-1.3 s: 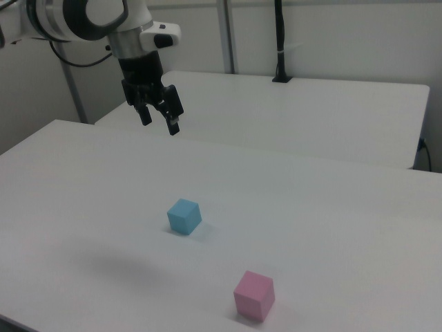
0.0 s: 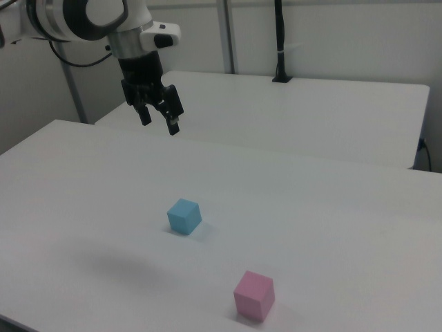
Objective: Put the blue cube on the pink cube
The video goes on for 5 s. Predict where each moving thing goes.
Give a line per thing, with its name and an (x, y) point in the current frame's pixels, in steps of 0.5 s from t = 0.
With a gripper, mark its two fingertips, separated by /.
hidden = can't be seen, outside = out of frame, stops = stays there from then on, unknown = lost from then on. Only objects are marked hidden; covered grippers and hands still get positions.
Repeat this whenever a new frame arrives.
blue cube: (184, 216) (184, 216) (184, 216) (184, 216) (184, 216) (186, 208) (187, 198) (203, 211) (223, 232) (242, 250) (245, 259)
gripper: (174, 134)/(149, 125) (174, 134)/(149, 125) (178, 141)/(149, 136) (179, 180)/(152, 175) (190, 215)/(167, 206) (189, 222)/(174, 217) (191, 203)/(175, 198) (207, 210)/(188, 204) (235, 243)/(213, 235) (253, 259)/(230, 252) (263, 276)/(239, 268)

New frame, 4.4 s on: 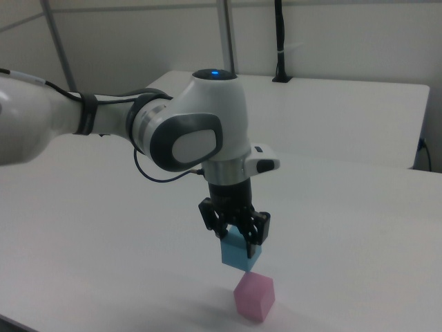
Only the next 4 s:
blue cube: (241, 249) (244, 258) (248, 267) (251, 275) stops
gripper: (251, 257)/(228, 250) (263, 274)/(239, 266) (264, 286)/(239, 278) (273, 287)/(234, 273) (247, 222)/(208, 206) (186, 150)/(158, 137) (180, 140)/(152, 130) (177, 139)/(149, 132) (177, 138)/(148, 131)

